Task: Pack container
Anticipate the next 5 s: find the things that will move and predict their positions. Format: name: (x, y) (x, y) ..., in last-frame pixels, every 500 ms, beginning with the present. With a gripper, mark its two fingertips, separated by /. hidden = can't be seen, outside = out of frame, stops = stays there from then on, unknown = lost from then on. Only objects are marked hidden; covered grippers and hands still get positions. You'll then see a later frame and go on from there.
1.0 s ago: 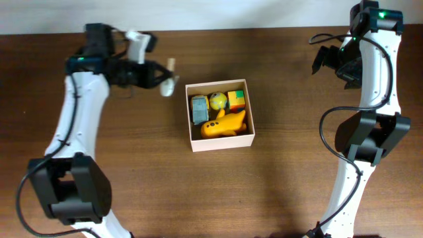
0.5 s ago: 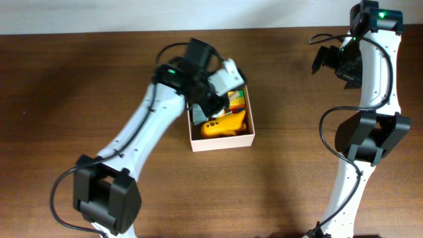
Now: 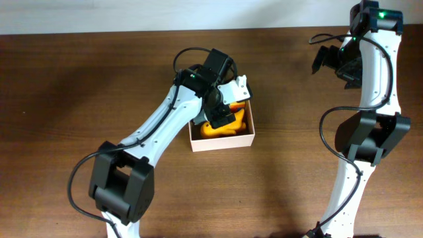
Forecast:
robot's left gripper: (217, 92)/(228, 119) (205, 88)/(221, 113) (137, 63)/(171, 75) (94, 75)/(131, 80) (90, 75)/(128, 80) (57, 80)/(105, 77) (83, 118)/(125, 116) (101, 141)/(139, 142) (108, 150)/(143, 150) stops

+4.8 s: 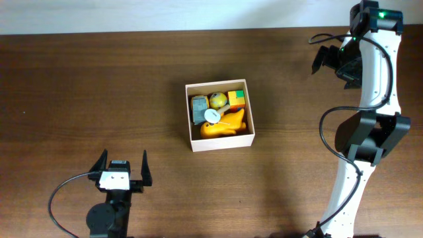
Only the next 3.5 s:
robot's right gripper: (314, 73)/(342, 86) (299, 67)/(329, 78) (294, 18)/(342, 20) (315, 77)/(356, 81) (296, 136)/(329, 134) (286, 150)/(318, 144) stops

